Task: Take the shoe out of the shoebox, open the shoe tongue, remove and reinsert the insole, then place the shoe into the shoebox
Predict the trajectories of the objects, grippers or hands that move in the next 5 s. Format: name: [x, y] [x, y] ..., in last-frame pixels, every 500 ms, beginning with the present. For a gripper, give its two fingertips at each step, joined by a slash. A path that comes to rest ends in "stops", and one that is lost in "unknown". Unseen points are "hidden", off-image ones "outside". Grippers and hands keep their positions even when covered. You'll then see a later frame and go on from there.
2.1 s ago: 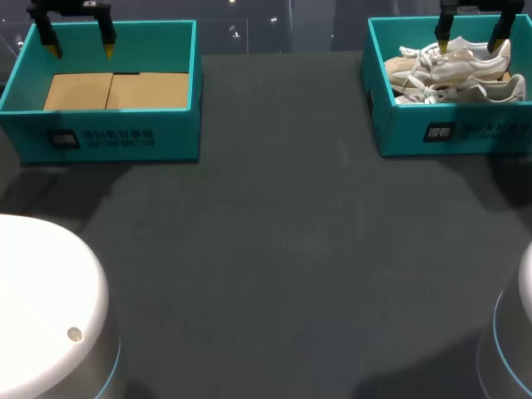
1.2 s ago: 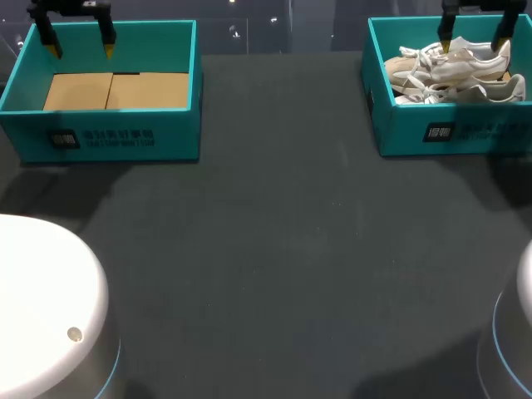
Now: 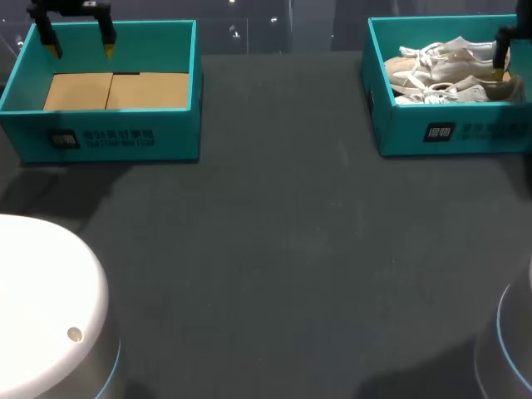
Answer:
white sneaker: [460, 100] [460, 100] [459, 98] [458, 95] [457, 91] [464, 68] [465, 45] [461, 37] [428, 57] [376, 96] [372, 104]
robot's right gripper: [501, 80]/outside [505, 89]/outside [503, 99]/[530, 97] [506, 104]/[526, 104] [516, 103]/[523, 103] [530, 80]/outside outside outside [507, 53]/[514, 51] [461, 95]/[468, 94] [456, 102]/[463, 100]

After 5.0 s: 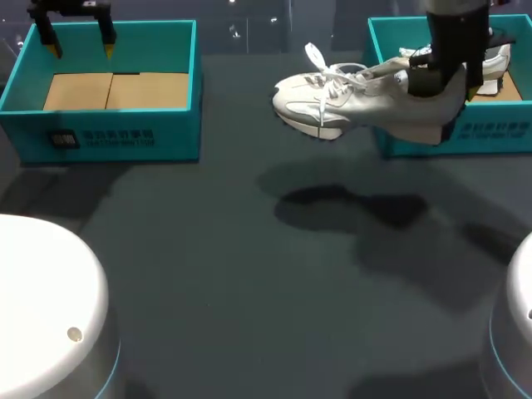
white sneaker: [372, 104] [344, 143] [317, 182] [303, 208] [297, 224] [292, 241] [293, 247] [296, 245] stops
robot's right gripper: [456, 102]/[463, 100] [405, 165]/[412, 163] [397, 178]/[404, 176] [385, 215]/[392, 213] [372, 232]/[378, 230] [367, 230]/[373, 229] [372, 236]/[378, 235] [373, 237]/[380, 235] [354, 234]/[391, 221] [353, 213]/[396, 194] [378, 208]/[412, 187]

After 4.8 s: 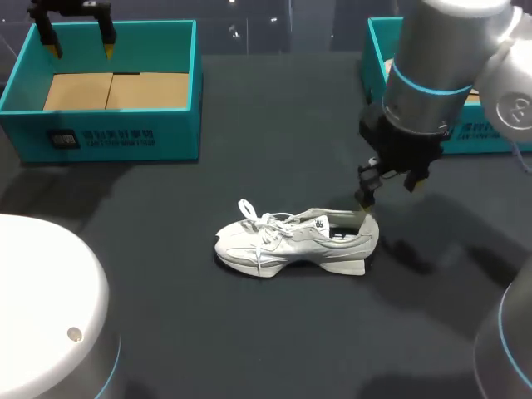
robot's right gripper: [364, 211]/[403, 192] [392, 210]/[414, 188] [424, 218]/[419, 194] [440, 227]/[428, 195] [443, 246]/[433, 210] [433, 255]/[427, 219] [423, 261]/[420, 222] [420, 260]/[424, 222] [402, 263]/[407, 226] [381, 262]/[388, 227] [368, 265]/[373, 228]

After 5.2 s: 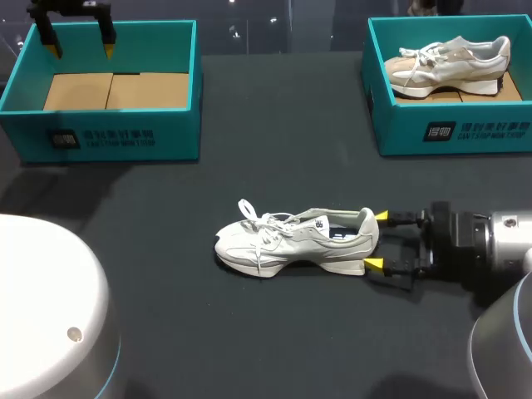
robot's left gripper: [64, 56]/[108, 56] [64, 56]/[108, 56] [64, 56]/[108, 56] [64, 56]/[108, 56] [64, 56]/[108, 56] [64, 56]/[108, 56] [78, 67]/[122, 65] [135, 92]/[180, 96] [189, 118]/[234, 125] [229, 126]/[273, 136] [233, 127]/[278, 135]
robot's right gripper: [364, 263]/[369, 228] [354, 265]/[356, 229] [343, 264]/[344, 229] [341, 261]/[339, 228] stops

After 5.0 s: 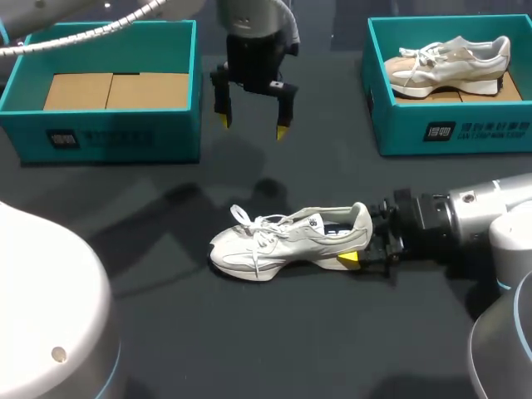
robot's left gripper: [233, 127]/[278, 135] [252, 176]/[300, 179] [264, 183]/[312, 185] [271, 205]/[318, 202] [280, 222]/[326, 221] [279, 228]/[322, 230] [276, 228]/[315, 233] [284, 223]/[305, 225] [291, 220]/[292, 221] [259, 223]/[261, 223] [234, 235]/[237, 234]

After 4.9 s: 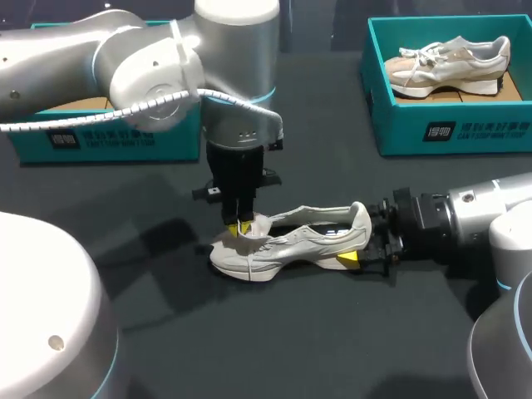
robot's left gripper: [237, 232]/[239, 232] [217, 248]/[238, 243] [213, 239]/[237, 237] [242, 176]/[273, 181] [289, 171]/[292, 172] [300, 189]/[300, 189] [306, 202]/[306, 202] [309, 213]/[309, 213] [321, 222]/[321, 222] [310, 235]/[310, 235] [306, 243]/[307, 248]

